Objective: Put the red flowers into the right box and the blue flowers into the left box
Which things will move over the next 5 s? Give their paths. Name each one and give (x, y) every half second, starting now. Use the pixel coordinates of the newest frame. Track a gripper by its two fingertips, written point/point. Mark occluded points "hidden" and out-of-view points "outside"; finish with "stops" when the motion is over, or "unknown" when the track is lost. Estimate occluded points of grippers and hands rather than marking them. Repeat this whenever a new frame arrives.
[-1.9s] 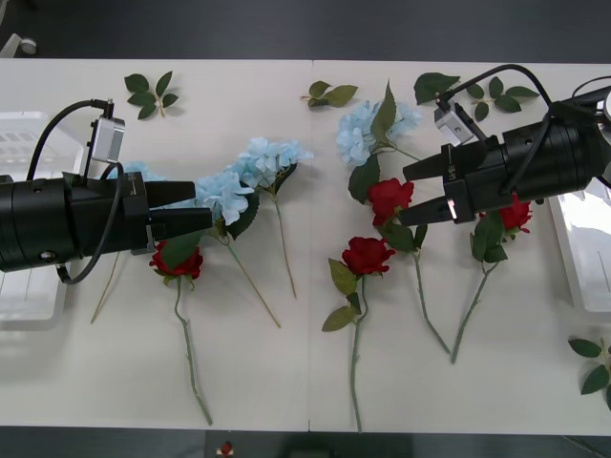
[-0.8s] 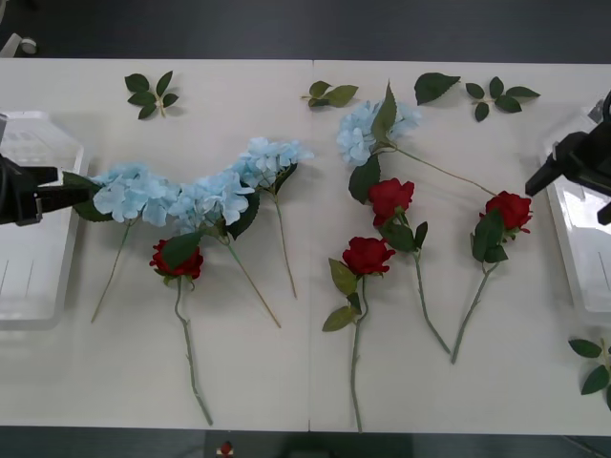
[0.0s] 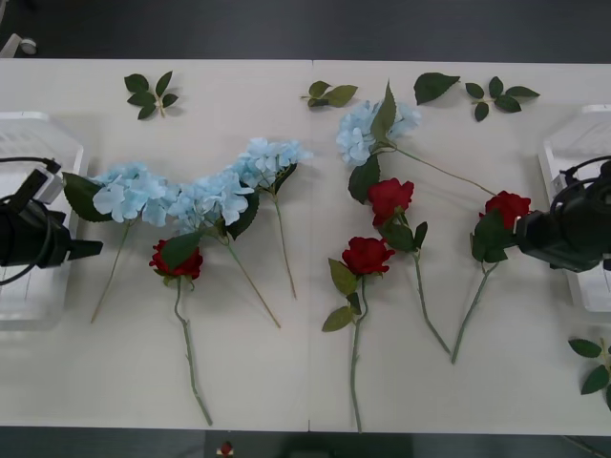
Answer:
blue hydrangea: (122, 212) (122, 212) (122, 212) (73, 164) (24, 116) hidden (17, 198) stops
red rose: (495, 249) (494, 249) (493, 249) (525, 213) (558, 177) hidden hidden hidden hidden hidden hidden
robot's left gripper: (99, 246)/(67, 220) (143, 251)/(113, 223) (147, 247)/(127, 231) (132, 225)/(131, 225) outside outside outside (20, 157)/outside (140, 253)/(112, 240) (159, 306)/(130, 280) (188, 305)/(154, 284)
robot's right gripper: (499, 245)/(548, 263) (475, 249)/(521, 265) (472, 255)/(505, 265) (485, 266)/(486, 266) (515, 230)/(515, 230) outside outside outside (601, 186)/outside (465, 167)/(493, 121) (391, 170)/(417, 130)

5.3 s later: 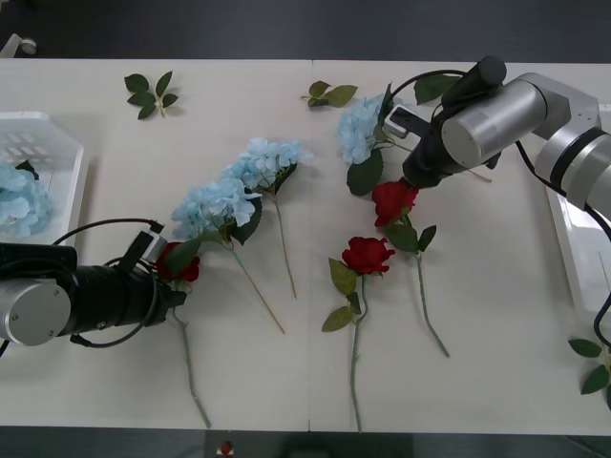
blue hydrangea: (388, 142) (388, 142) (388, 142) (396, 125) (418, 84) (440, 42) (406, 52) (355, 78) (323, 74) (318, 76) (317, 73)
red rose: (179, 301) (156, 285) (133, 270) (119, 263) (119, 270) (119, 276) stops
robot's left gripper: (182, 296)/(165, 286) (169, 285)/(168, 285) (91, 244)/(91, 244) (106, 260)/(79, 247) (115, 298)/(73, 292) (130, 296)/(86, 307) (141, 275)/(94, 284) (131, 264)/(86, 250) (176, 285)/(158, 251) (280, 301)/(266, 263) (327, 259)/(305, 225)
robot's right gripper: (403, 181)/(431, 145) (406, 169)/(424, 147) (413, 158)/(419, 151) (408, 157)/(409, 157) (403, 149)/(404, 149) (455, 62)/(455, 62) (419, 112)/(419, 112) (362, 140)/(362, 140) (328, 139)/(328, 139) (325, 141)/(325, 141) (323, 139)/(323, 139)

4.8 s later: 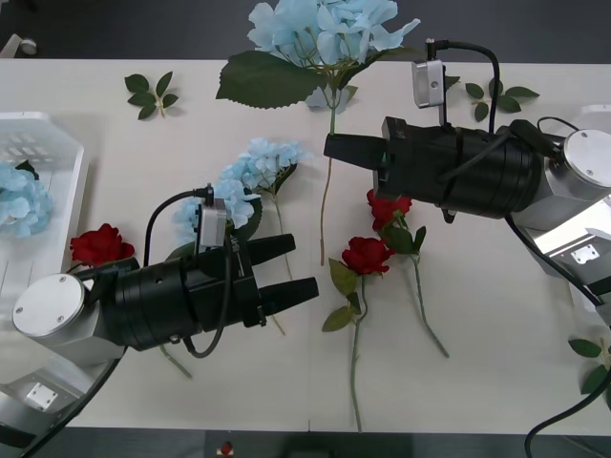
blue hydrangea: (318, 75) (316, 70) (316, 67) (303, 63) (190, 48) (69, 36) hidden hidden hidden (24, 156) (24, 157)
red rose: (402, 242) (402, 242) (402, 242) (402, 242) (402, 242) (402, 242) (402, 242) (402, 242) (402, 242) (402, 242) (411, 234)
robot's left gripper: (316, 282)/(296, 242) (360, 241)/(331, 210) (356, 224)/(351, 219) (341, 216)/(341, 216) (240, 193)/(239, 193) (55, 169)/(55, 169) outside outside outside outside outside
robot's right gripper: (324, 140)/(324, 140) (323, 135)/(323, 135) (323, 134)/(323, 134) (320, 133)/(322, 128) (319, 136)/(329, 116) (376, 173)/(393, 142) (441, 229)/(467, 195) (457, 256)/(491, 220) (412, 270)/(442, 235) (406, 271)/(431, 242) (408, 264)/(417, 254)

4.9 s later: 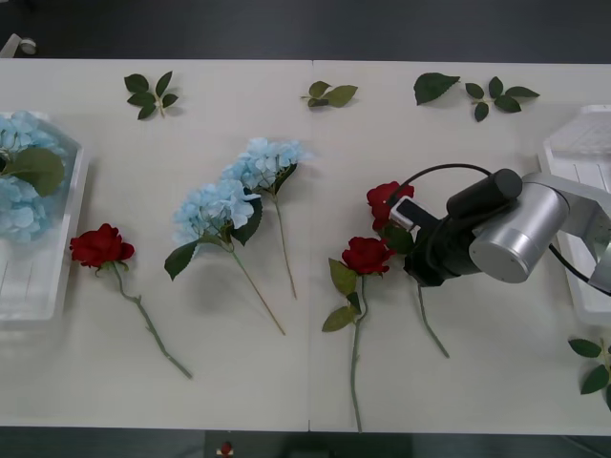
red rose: (119, 278) (119, 278) (119, 278) (119, 278) (119, 278) (119, 278) (120, 275) (117, 272) (119, 279) (143, 241) (188, 214)
red rose: (402, 242) (450, 201) (497, 160) hidden hidden hidden hidden hidden hidden hidden hidden
robot's left gripper: outside (74, 246)/(23, 233) (141, 288)/(90, 277) (121, 277)/(67, 274) (146, 263)/(92, 268) (140, 268)/(89, 274) (122, 264)/(105, 266) (116, 254)/(115, 254) (138, 264)/(137, 264) (128, 227)/(127, 227) (213, 195)/(213, 195)
robot's right gripper: (408, 267)/(422, 251) (411, 260)/(411, 260) (516, 173)/(516, 173) outside outside outside outside outside (564, 136)/(577, 117) (484, 175)/(490, 154) (428, 236)/(433, 205)

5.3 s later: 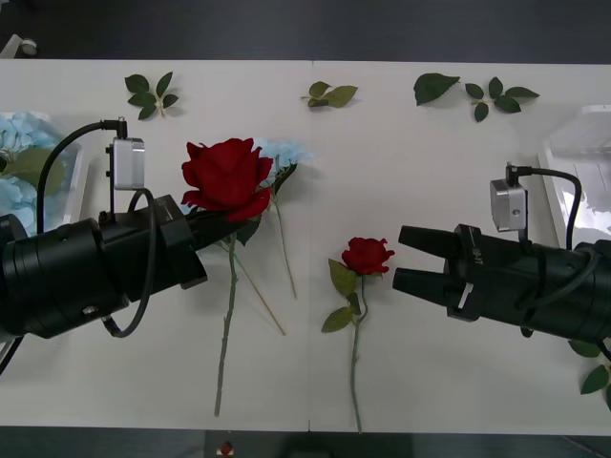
red rose: (227, 219) (280, 185) (311, 160) (326, 148) (329, 145) (368, 135) (491, 105) (600, 69) hidden hidden (589, 194)
robot's left gripper: (246, 213)/(246, 213) (301, 173)/(301, 173) (329, 149)/(328, 149) (341, 140)/(341, 140) (337, 145)/(329, 143) (256, 180)/(244, 172) (152, 239)/(136, 226) (129, 283)/(108, 271) (184, 263)/(149, 274) (221, 270)/(173, 281) (262, 242)/(211, 259)
robot's right gripper: (390, 276)/(395, 238) (340, 311)/(353, 266) (303, 295)/(325, 254) (299, 275)/(301, 271) (303, 270)/(303, 269) (332, 251)/(332, 250) (494, 221)/(495, 220) outside outside outside outside

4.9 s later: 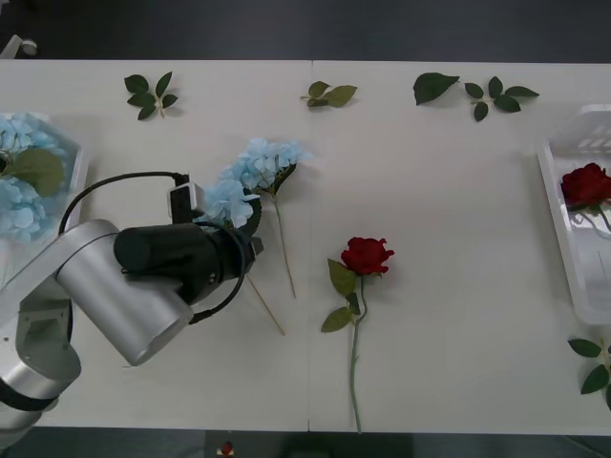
blue hydrangea: (220, 235) (220, 235) (218, 235) (198, 219) (115, 138) (23, 62) hidden hidden hidden hidden hidden
robot's left gripper: (257, 245)/(206, 260) (255, 245)/(206, 262) (240, 256)/(214, 264) (220, 259)/(219, 259) (126, 175)/(126, 175) outside outside outside outside outside (140, 178)/(94, 177)
robot's right gripper: outside (599, 214)/outside (499, 205)/(536, 213) (448, 232)/(505, 240) (376, 280)/(433, 279) (334, 292)/(387, 287) (336, 300)/(385, 294) (344, 303)/(392, 297) (350, 303)/(376, 299) (357, 301)/(365, 300) (355, 296)/(358, 296)

